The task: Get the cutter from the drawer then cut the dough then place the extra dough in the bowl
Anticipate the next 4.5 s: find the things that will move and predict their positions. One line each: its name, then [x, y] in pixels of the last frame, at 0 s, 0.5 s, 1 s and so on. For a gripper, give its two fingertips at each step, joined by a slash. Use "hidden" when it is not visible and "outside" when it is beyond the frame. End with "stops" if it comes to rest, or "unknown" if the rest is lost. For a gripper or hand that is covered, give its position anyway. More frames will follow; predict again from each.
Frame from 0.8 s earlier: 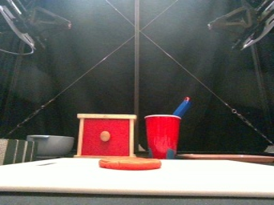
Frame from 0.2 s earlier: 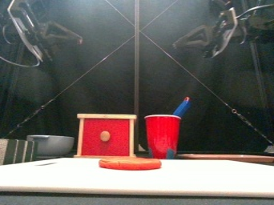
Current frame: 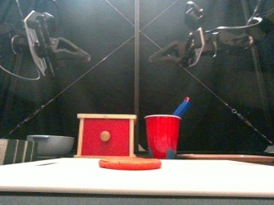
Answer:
left gripper: [90, 57]/[89, 59] [102, 89]/[101, 92] [116, 113]/[105, 127] [110, 122]/[102, 135] [110, 129]/[103, 141] [112, 133]/[105, 143] [113, 134]/[106, 144] [112, 134]/[105, 144] [112, 134]/[103, 144] [112, 134]/[102, 145]
right gripper: [150, 59]/[151, 60] [106, 92]/[107, 92] [95, 114]/[97, 115] [95, 114]/[96, 115] [93, 115]/[95, 115] [92, 115]/[94, 115] stops

